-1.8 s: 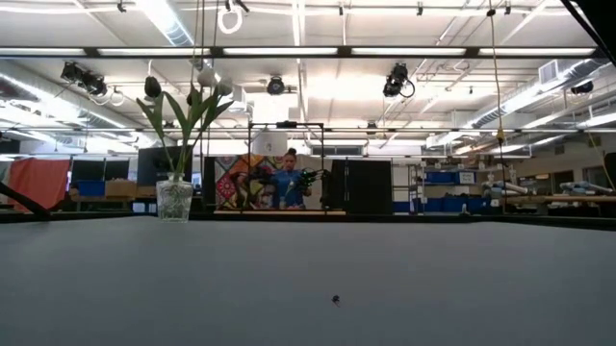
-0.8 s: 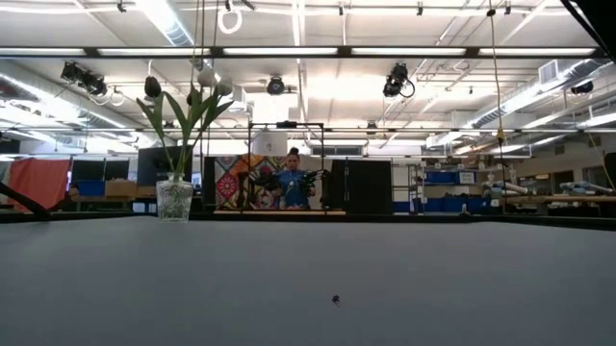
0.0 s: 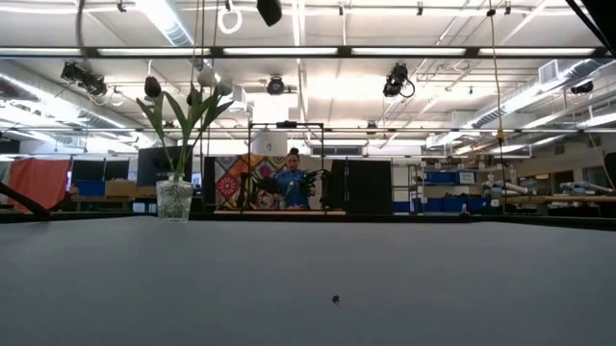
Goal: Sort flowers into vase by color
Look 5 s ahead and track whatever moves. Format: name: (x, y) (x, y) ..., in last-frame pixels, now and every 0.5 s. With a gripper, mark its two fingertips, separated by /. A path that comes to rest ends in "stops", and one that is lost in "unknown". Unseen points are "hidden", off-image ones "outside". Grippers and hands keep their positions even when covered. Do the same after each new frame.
robot's right gripper: outside outside/(197, 4) outside/(199, 7) outside/(200, 9) outside/(201, 14) outside/(203, 15) outside/(205, 21) outside outside outside outside

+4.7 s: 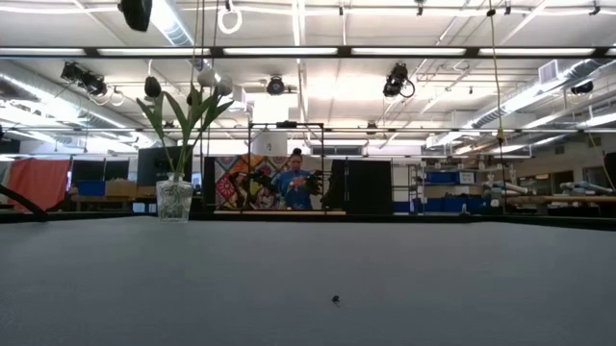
robot's left gripper: outside outside (166, 57)/(166, 57) (147, 82)/(147, 82) (148, 80)/(148, 80) (156, 84)/(156, 84) (157, 89)/(157, 89) (157, 90)/(156, 89) stops
robot's right gripper: outside outside (432, 3)/(432, 3) (449, 45)/(449, 45) (459, 51)/(459, 51) (461, 52)/(461, 52) (469, 50)/(469, 50) (454, 65)/(452, 68) (457, 58)/(455, 61) outside outside

